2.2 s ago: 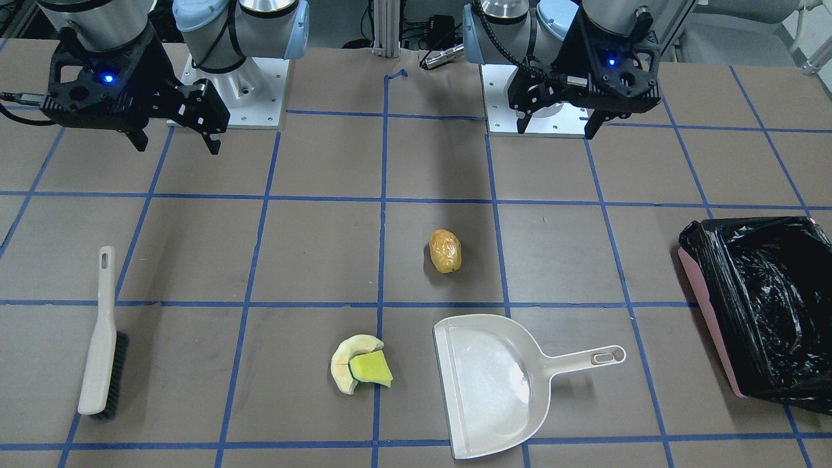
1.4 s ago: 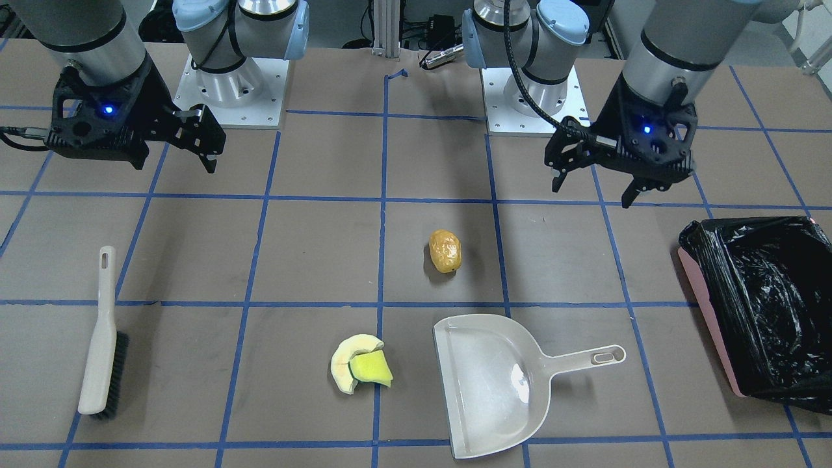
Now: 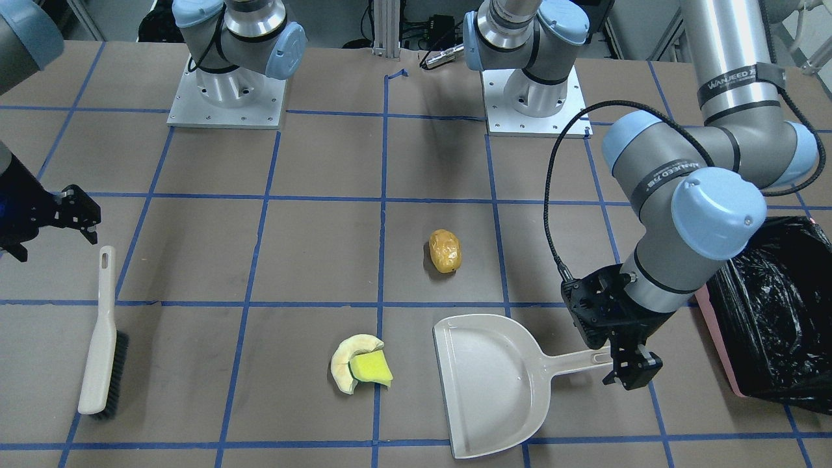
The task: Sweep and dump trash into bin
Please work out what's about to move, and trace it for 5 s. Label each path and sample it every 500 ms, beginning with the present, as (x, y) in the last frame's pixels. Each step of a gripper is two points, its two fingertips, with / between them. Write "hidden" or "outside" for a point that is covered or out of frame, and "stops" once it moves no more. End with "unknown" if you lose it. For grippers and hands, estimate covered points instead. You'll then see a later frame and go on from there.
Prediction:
white hand brush: (101, 343) (101, 343) (101, 343) (101, 343) (101, 343) (119, 343) (151, 343) (182, 343) (242, 343) (307, 343) (342, 339)
pale curved peel piece: (352, 361) (352, 361) (352, 361) (352, 361) (352, 361) (352, 361) (352, 361) (352, 361) (352, 361) (352, 361) (371, 357)
robot's left gripper: (606, 380)/(579, 327) (584, 385)/(567, 334) (573, 385)/(558, 335) (563, 384)/(549, 336) (552, 380)/(542, 343) (543, 368)/(540, 357) (541, 364)/(540, 359) stops
robot's right gripper: (95, 242)/(30, 258) (99, 276)/(39, 291) (116, 287)/(62, 293) (132, 283)/(84, 289) (126, 286)/(90, 290) (123, 283)/(109, 284) (120, 279)/(106, 281) (186, 285)/(171, 286) (275, 282)/(261, 283) (325, 287)/(311, 287) (352, 285)/(339, 284)

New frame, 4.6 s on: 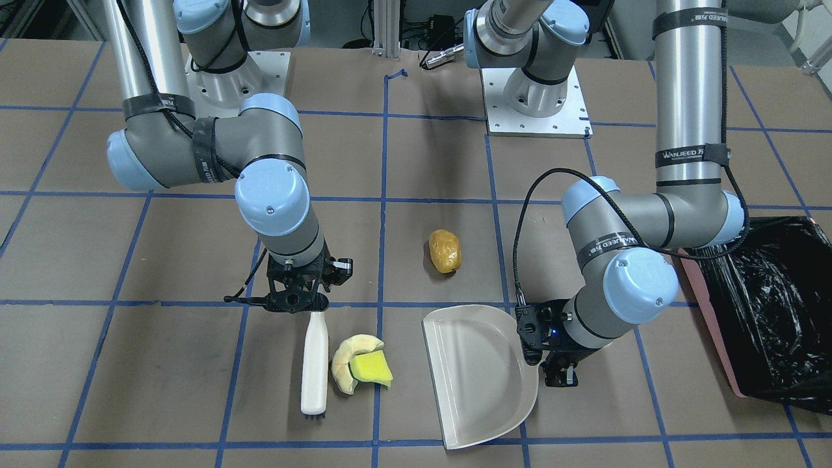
white hand brush: (316, 343) (346, 338) (375, 340) (402, 343) (430, 345) (412, 317) (385, 283) (393, 254) (414, 242) (428, 242) (442, 246)
white dustpan: (494, 372) (495, 372) (496, 371) (497, 371) (498, 371) (515, 350) (535, 326) (533, 299) (526, 282) (526, 275) (534, 273)
orange-brown potato: (445, 251) (445, 251) hidden hidden hidden hidden (445, 251) (445, 251) (447, 251) (453, 252) (474, 253)
pale curved peel piece: (352, 361) (373, 357) (409, 355) (447, 354) (484, 353) (508, 334) (528, 313) (526, 288) (518, 270) (517, 264) (526, 263)
yellow-green sponge: (372, 368) (386, 364) (422, 360) (461, 355) (500, 350) (523, 332) (543, 311) (540, 284) (532, 267) (532, 261) (540, 260)
robot's left gripper: (536, 364)/(535, 359) (537, 364)/(536, 359) (537, 364)/(536, 359) (538, 364)/(537, 359) (538, 363)/(537, 359) (566, 361)/(565, 357) (589, 337)/(588, 333) (572, 295)/(572, 291) (565, 281)/(564, 277) (562, 274)/(562, 270) (560, 269)/(560, 266)
robot's right gripper: (328, 287)/(314, 287) (357, 285)/(344, 284) (420, 294)/(407, 293) (477, 288)/(464, 286) (460, 285)/(446, 283) (404, 282)/(390, 280) (387, 239)/(375, 236) (414, 206)/(402, 203) (426, 196)/(414, 193) (449, 204)/(437, 201) (484, 210)/(473, 207)

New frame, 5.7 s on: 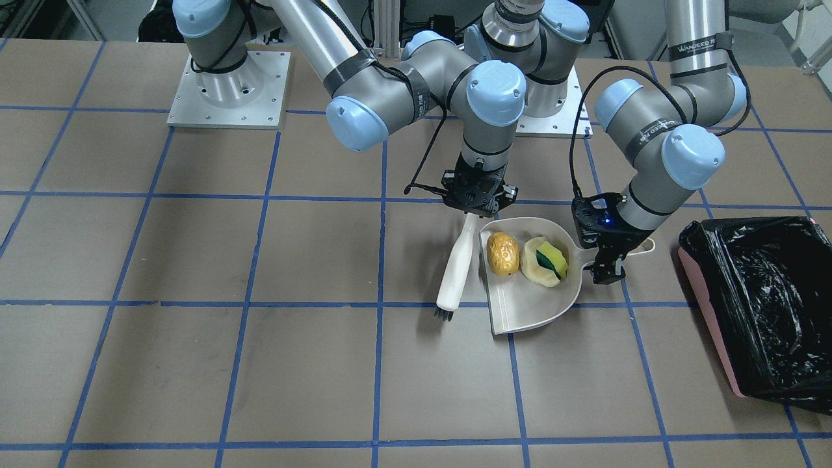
white hand brush: (460, 251) (389, 257) (317, 264) (238, 275) (130, 300) (107, 319) (99, 336) (94, 347) stops
white dustpan: (543, 270) (574, 273) (604, 275) (653, 273) (762, 255) (793, 236) (811, 217) (817, 218) (806, 253) (781, 289) (681, 327)
orange-brown potato: (503, 254) (530, 254) (558, 255) (606, 254) (725, 244) (743, 248) (744, 253) (745, 256) hidden hidden hidden
pale curved peel piece: (538, 263) (567, 262) (596, 262) (642, 257) (748, 237) (775, 239) (787, 246) (794, 250) hidden hidden hidden
yellow-green sponge: (551, 259) (580, 257) (609, 255) (657, 248) (765, 225) (790, 226) (801, 233) (802, 257) (787, 315) (775, 364) (775, 364)
robot's left gripper: (582, 272)/(581, 269) (593, 277)/(592, 273) (621, 273)/(619, 269) (691, 262)/(688, 257) (793, 230)/(789, 226) outside outside outside outside outside (727, 339)/(724, 334)
robot's right gripper: (480, 213)/(468, 210) (441, 206)/(429, 203) (356, 198)/(341, 197) (257, 211)/(241, 211) (155, 236)/(139, 236) (122, 270)/(107, 270) (123, 281)/(109, 282) (118, 289)/(104, 289) stops

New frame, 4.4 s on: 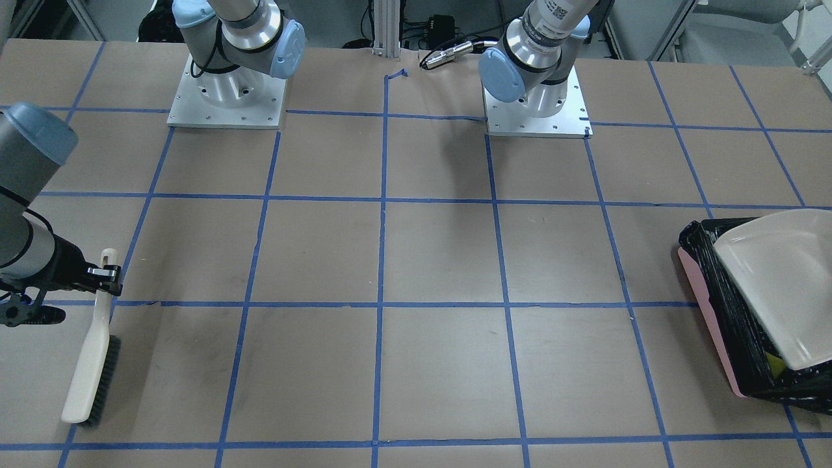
white dustpan: (796, 283) (696, 322) (596, 360) (562, 369) (547, 370) (544, 373) stops
robot's left gripper: outside (746, 333)/(743, 328) (639, 370)/(638, 364) (593, 374)/(592, 369) (587, 377)/(587, 372) (589, 390)/(585, 368) (596, 387)/(585, 345) (602, 341)/(573, 297) (617, 256)/(565, 224) (626, 181)/(560, 168) (611, 160)/(545, 155)
robot's right gripper: (120, 290)/(106, 290) (123, 291)/(109, 291) (123, 292)/(109, 292) (132, 293)/(95, 291) (131, 291)/(88, 288) (127, 286)/(82, 283) (103, 250)/(46, 244) (161, 225)/(97, 217) (213, 191)/(146, 183) (213, 170)/(146, 162) (214, 165)/(146, 158)

